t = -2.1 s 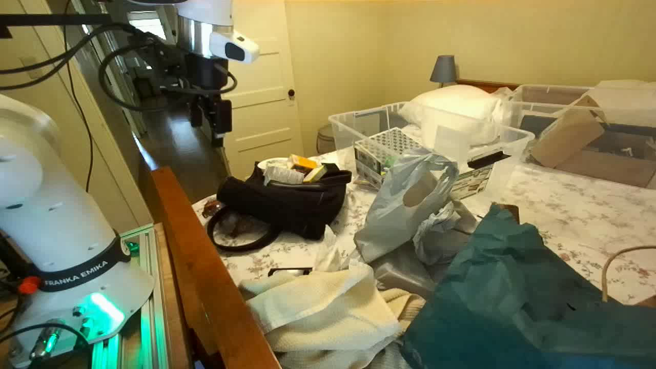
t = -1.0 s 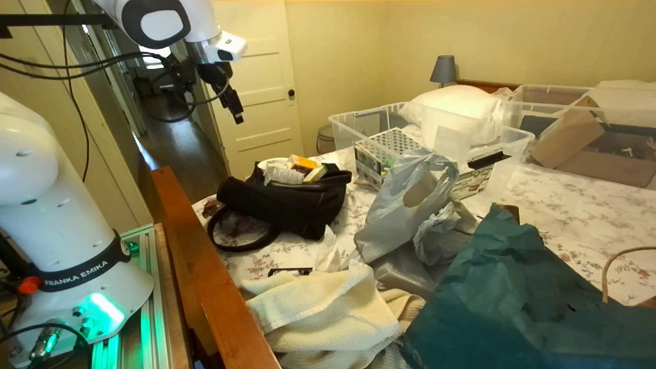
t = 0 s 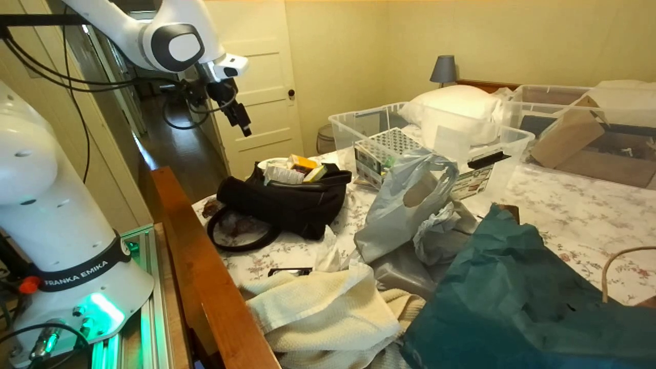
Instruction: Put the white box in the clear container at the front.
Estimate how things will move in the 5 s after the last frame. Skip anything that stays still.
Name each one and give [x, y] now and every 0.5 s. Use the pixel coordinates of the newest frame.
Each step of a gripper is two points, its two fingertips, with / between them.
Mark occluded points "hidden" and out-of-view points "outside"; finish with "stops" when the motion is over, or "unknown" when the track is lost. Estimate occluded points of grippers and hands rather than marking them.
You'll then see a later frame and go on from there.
gripper: [248, 135]/[236, 125] [254, 139]/[242, 135] [256, 142]/[244, 138] [256, 142]/[244, 138] [266, 138]/[256, 136] [273, 139]/[267, 143] [282, 149]/[275, 153] [283, 149]/[275, 153] [288, 156]/[279, 157] [293, 165]/[284, 164] [291, 174]/[285, 172]

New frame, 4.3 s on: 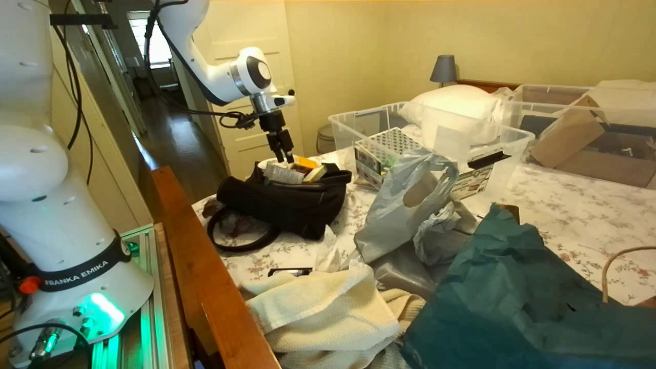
small white box: [284, 175] [284, 176] [285, 176] [285, 176] [285, 168] [298, 147] [305, 139] [317, 130] [333, 117] [358, 100] [369, 106]
gripper: [291, 162]/[283, 161] [292, 170]/[285, 168] [291, 178]/[286, 176] [290, 179]/[288, 178] [287, 170]/[285, 169] [303, 147]/[302, 147] [315, 136]/[313, 136] [315, 136]/[314, 136] [340, 116]/[337, 117] [366, 100]/[361, 102] [375, 104]/[370, 105]

